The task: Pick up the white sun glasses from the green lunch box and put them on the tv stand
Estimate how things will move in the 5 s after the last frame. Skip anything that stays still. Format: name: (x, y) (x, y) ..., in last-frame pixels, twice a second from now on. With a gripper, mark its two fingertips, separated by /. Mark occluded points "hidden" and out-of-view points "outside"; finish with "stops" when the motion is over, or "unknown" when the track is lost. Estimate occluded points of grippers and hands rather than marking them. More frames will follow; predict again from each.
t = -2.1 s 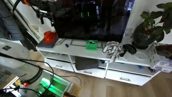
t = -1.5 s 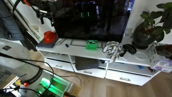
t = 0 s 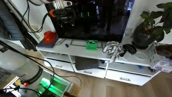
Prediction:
gripper: (74, 28)/(65, 29) (83, 35)/(75, 36) (84, 35)/(76, 37) (88, 34)/(81, 36) (93, 38)/(87, 40) (96, 39)/(90, 42) (95, 38)/(90, 42) (97, 39)/(92, 43) (97, 40)/(94, 43) (94, 41)/(93, 42) (95, 42)/(93, 44)

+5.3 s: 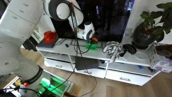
white sunglasses: (92, 42) (92, 42) (91, 41) (87, 40) (76, 39) (71, 40) (67, 40) (63, 41) (58, 42) (59, 43) (60, 44)
gripper: (95, 42)/(94, 43) (95, 42)/(94, 42) (93, 40)/(92, 41) (90, 40)/(89, 40) (76, 38)/(76, 39) (73, 38)/(72, 39) (69, 39)/(69, 40) (63, 40)/(63, 40) (61, 41)/(61, 42) (62, 43)/(62, 43) (62, 44)/(62, 44)

